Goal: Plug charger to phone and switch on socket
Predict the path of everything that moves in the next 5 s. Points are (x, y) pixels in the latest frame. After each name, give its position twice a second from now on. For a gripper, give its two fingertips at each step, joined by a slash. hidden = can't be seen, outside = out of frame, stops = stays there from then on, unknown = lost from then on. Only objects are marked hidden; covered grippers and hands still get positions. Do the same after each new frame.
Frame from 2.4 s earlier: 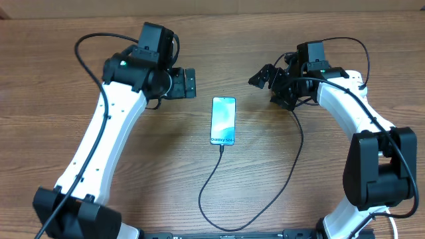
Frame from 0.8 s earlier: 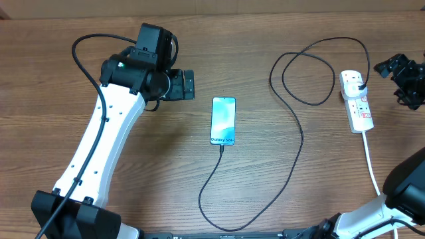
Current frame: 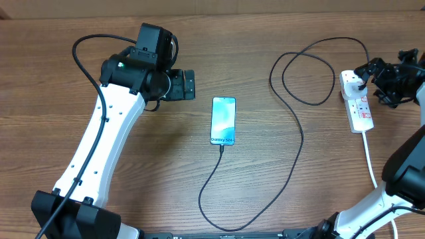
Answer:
robot's right gripper: (356, 72)/(375, 91) (353, 75)/(372, 94) (345, 79)/(364, 97) (345, 78)/(365, 96) (345, 80)/(365, 97) (344, 79)/(364, 97) (343, 81)/(363, 98) (339, 81)/(357, 99) (339, 82)/(356, 102) (349, 84)/(367, 105) (363, 82)/(383, 107)

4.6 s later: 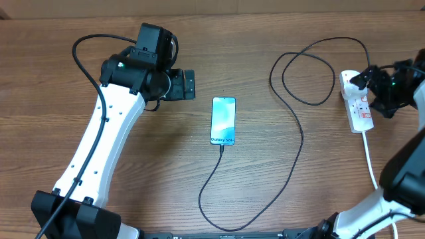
robot's left gripper: (156, 92)/(191, 89) (156, 92)/(191, 89) (156, 92)/(191, 89) (156, 92)/(191, 89) (156, 92)/(191, 89) (151, 89)/(187, 86) (137, 91)/(175, 94) (116, 106)/(157, 116) (110, 127)/(151, 134) (115, 133)/(153, 138) (116, 138)/(152, 142)
robot's right gripper: (353, 81)/(372, 103) (365, 82)/(386, 108) (372, 73)/(394, 102) stops

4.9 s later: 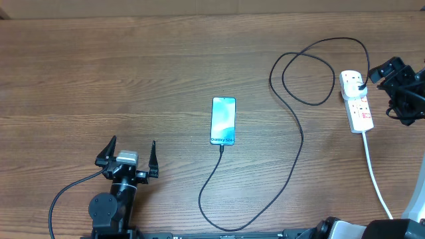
robot's right gripper: (371, 73)/(393, 103) (371, 73)/(393, 103) (371, 73)/(393, 103) (371, 73)/(393, 103) (371, 73)/(393, 103) (355, 61)/(379, 86) (318, 65)/(345, 79) (304, 97)/(335, 98) (304, 116)/(336, 114) (302, 129)/(333, 126) (303, 132)/(335, 130)

